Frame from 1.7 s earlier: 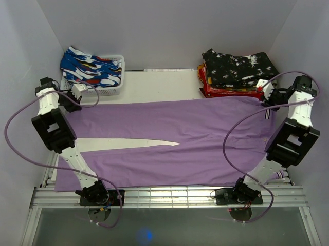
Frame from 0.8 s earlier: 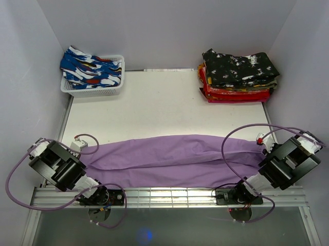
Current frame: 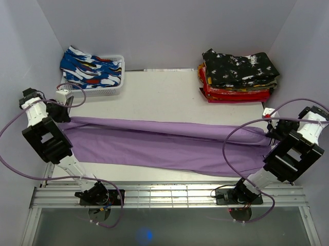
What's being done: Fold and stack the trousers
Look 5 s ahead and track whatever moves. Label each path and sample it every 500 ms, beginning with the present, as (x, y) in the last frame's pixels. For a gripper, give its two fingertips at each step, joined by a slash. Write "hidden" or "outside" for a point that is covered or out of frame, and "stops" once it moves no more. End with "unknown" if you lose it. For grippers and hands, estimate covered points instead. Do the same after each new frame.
purple trousers: (174, 146) (175, 153) (176, 156) (177, 156) (177, 156) (178, 147) stops
robot's left gripper: (69, 121)/(69, 121) (65, 151)/(71, 155) (57, 129)/(68, 139) (86, 137)/(93, 146) (88, 147)/(94, 149) (87, 129)/(97, 130) (76, 135)/(82, 141) (74, 144)/(79, 152) (73, 146)/(77, 153) (72, 148)/(74, 153) (73, 150)/(74, 152)
robot's right gripper: (267, 135)/(267, 135) (260, 165)/(266, 152) (279, 146)/(287, 130) (276, 132)/(282, 118) (238, 157)/(240, 146) (236, 133)/(240, 124) (211, 152)/(211, 141) (203, 162)/(202, 151) (203, 157)/(203, 147) (201, 158)/(201, 148) (204, 156)/(204, 153)

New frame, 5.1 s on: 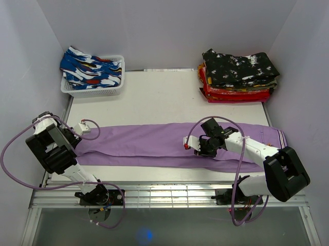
purple trousers: (178, 147) (178, 147) (178, 146) (172, 143) (168, 141) (164, 139) (161, 138) (154, 137) (157, 138) (165, 142) (173, 145)
robot's left gripper: (72, 149)/(74, 152) (73, 150)/(75, 156) (73, 153)/(74, 155) (62, 124)/(62, 124) (59, 105)/(59, 105) (55, 101)/(55, 101) (50, 101)/(50, 101) (40, 108)/(40, 108) (48, 119)/(48, 119) (52, 118)/(52, 118) (72, 124)/(72, 124)
robot's right gripper: (204, 156)/(204, 153) (204, 154)/(204, 154) (202, 150)/(202, 149) (199, 133)/(199, 133) (200, 123)/(200, 123) (202, 124)/(202, 124) (203, 130)/(203, 129) (208, 138)/(208, 138) (209, 156)/(209, 146) (232, 147)/(232, 146) (250, 148)/(254, 137)

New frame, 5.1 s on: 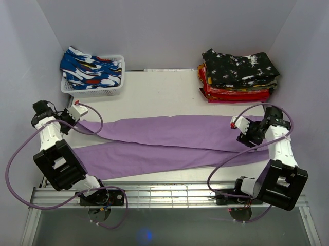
purple trousers: (174, 145) (174, 145) (174, 145) (174, 144) (174, 144) (176, 151) (176, 154) (176, 143) (175, 135) (175, 136) (176, 139)
robot's left gripper: (74, 125)/(74, 125) (77, 135)/(77, 135) (77, 141)/(77, 141) (73, 127)/(73, 127) (67, 117)/(67, 117) (60, 148)/(60, 148) (74, 185)/(74, 185) (71, 147)/(71, 147) (70, 136)/(70, 136) (70, 150)/(70, 150) (57, 137)/(68, 144)
robot's right gripper: (246, 145)/(250, 134) (213, 151)/(213, 141) (213, 150)/(214, 143) (213, 144)/(213, 143) (214, 133)/(215, 133) (221, 139)/(221, 139) (224, 159)/(224, 159) (218, 147)/(218, 147) (217, 144)/(217, 144) (218, 151)/(218, 150) (218, 155)/(219, 148)

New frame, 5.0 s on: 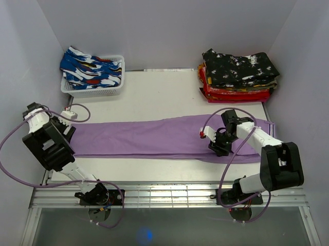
purple trousers: (176, 139) (176, 139) (176, 139) (176, 138) (176, 138) (176, 138) (176, 138) (176, 141) (176, 144) (176, 144) (173, 146)
robot's left gripper: (58, 139)/(69, 146) (77, 139)/(86, 143) (81, 145)/(88, 148) (98, 125)/(108, 132) (111, 140)/(119, 146) (110, 140)/(119, 145) (110, 140)/(118, 145) (110, 140)/(117, 144) (113, 135)/(120, 140) (153, 143)/(156, 151) (156, 157)/(156, 157)
robot's right gripper: (218, 156)/(219, 149) (214, 148)/(216, 142) (203, 151)/(204, 145) (238, 139)/(243, 129) (260, 152)/(263, 141) (263, 152)/(263, 145) (265, 146)/(265, 146) (276, 155)/(276, 155) (272, 160)/(275, 147) (256, 169)/(260, 160) (258, 167)/(262, 161)

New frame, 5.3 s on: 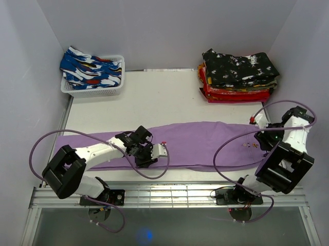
purple trousers: (168, 149) (166, 148) (166, 148) (166, 148) (160, 153) stops
robot's left gripper: (148, 162)/(148, 167) (163, 123)/(168, 131) (161, 117)/(168, 123) (156, 114)/(164, 117) (157, 122)/(163, 124) (176, 134)/(181, 137) (186, 140)/(191, 141) (195, 137)/(200, 136) (198, 134)/(202, 132) (194, 140)/(200, 138) (203, 139)/(207, 137)
robot's right gripper: (261, 150)/(265, 142) (224, 123)/(227, 118) (198, 124)/(200, 118) (199, 122)/(199, 122) (200, 148)/(200, 147) (199, 150)/(199, 150) (207, 140)/(208, 136) (249, 146)/(256, 140) (256, 160)/(261, 149) (255, 167)/(259, 153) (256, 167)/(260, 152)

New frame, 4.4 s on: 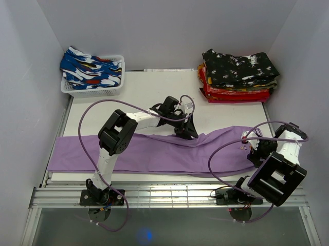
purple trousers: (161, 153) (161, 153) (161, 153) (161, 153) (161, 153) (161, 152) (161, 151) (165, 150) (170, 150) (170, 147) (174, 140)
robot's left gripper: (192, 139)/(198, 138) (203, 139)/(207, 137) (203, 132)/(203, 132) (200, 131)/(200, 131) (199, 126)/(199, 126) (198, 122)/(198, 122) (196, 119)/(196, 119) (179, 106)/(187, 107) (125, 112)/(135, 114) (113, 144)/(123, 146) (121, 120)/(131, 122)
robot's right gripper: (255, 167)/(259, 152) (256, 167)/(260, 153) (257, 169)/(260, 154) (256, 167)/(257, 161) (258, 162)/(258, 161) (257, 169)/(257, 168) (253, 175)/(253, 174) (258, 171)/(258, 170) (266, 147)/(273, 134) (236, 152)/(244, 141) (240, 149)/(251, 140)

